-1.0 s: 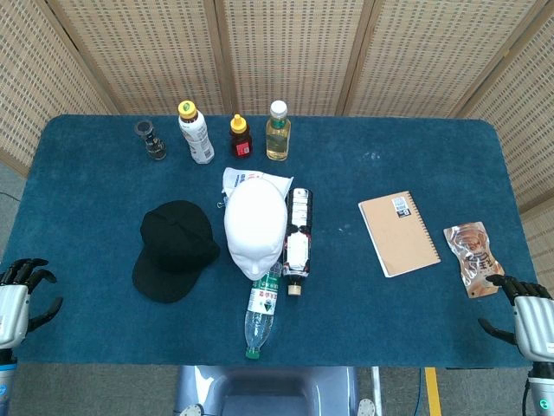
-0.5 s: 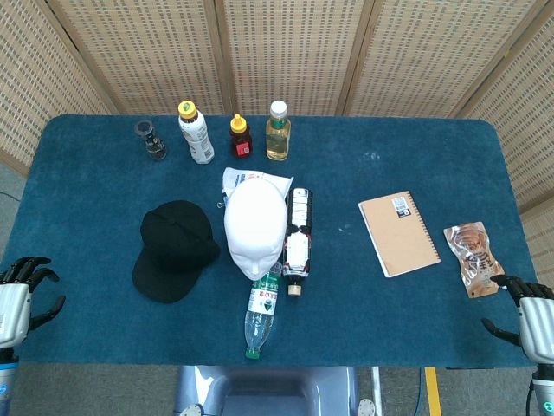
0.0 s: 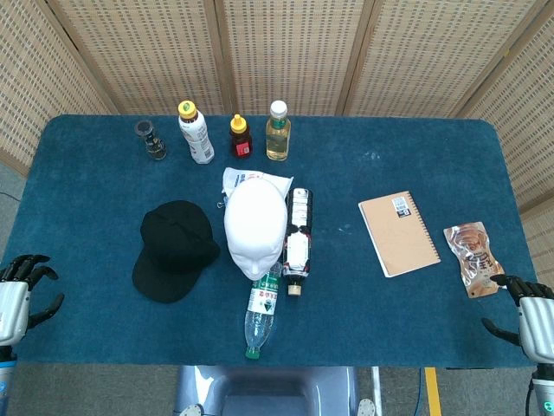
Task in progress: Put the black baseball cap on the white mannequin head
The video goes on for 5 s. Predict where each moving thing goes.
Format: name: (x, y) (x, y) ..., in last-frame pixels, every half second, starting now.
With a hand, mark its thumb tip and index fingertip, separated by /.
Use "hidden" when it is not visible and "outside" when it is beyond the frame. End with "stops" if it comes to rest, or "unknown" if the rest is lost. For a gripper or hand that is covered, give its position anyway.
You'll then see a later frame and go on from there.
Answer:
black baseball cap: (175, 250) (175, 250) (175, 250) (175, 250) (175, 250) (179, 246) (188, 234) (196, 213) (197, 202) (185, 195) (182, 173)
left robot hand: (62, 295)/(57, 278) (82, 290)/(75, 282) (116, 290)/(110, 284) (131, 298)/(127, 290) (143, 297)/(141, 284) (150, 293)/(148, 279) (163, 279)/(161, 262) (177, 254)/(177, 228) (178, 236)/(181, 209) (163, 222)/(162, 203) (155, 198)/(154, 184)
right robot hand: (483, 320)/(491, 278) (484, 320)/(491, 278) (486, 320)/(494, 278) (487, 320)/(496, 278) (489, 320)/(498, 278) (491, 320)/(500, 278) stops

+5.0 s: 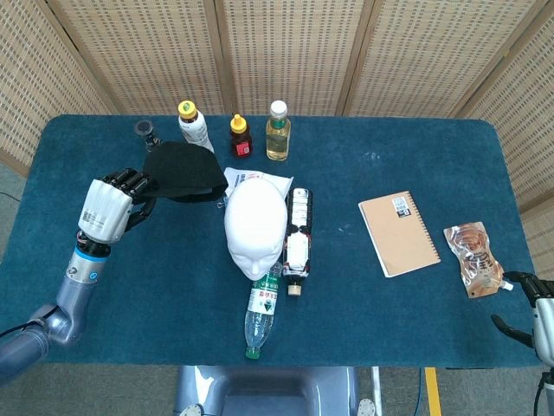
black baseball cap: (182, 173) (217, 146) (258, 142) (274, 179) (261, 194) (255, 206) (257, 215) (252, 217) stops
left robot hand: (155, 198)/(154, 184) (190, 179)/(194, 161) (236, 172)/(242, 157) (247, 213)/(257, 198) (230, 231)/(240, 218) (228, 242)/(236, 229) (230, 248)/(239, 237) (224, 247)/(235, 233) (216, 247)/(230, 227) (177, 251)/(191, 221) (95, 257)/(93, 230)

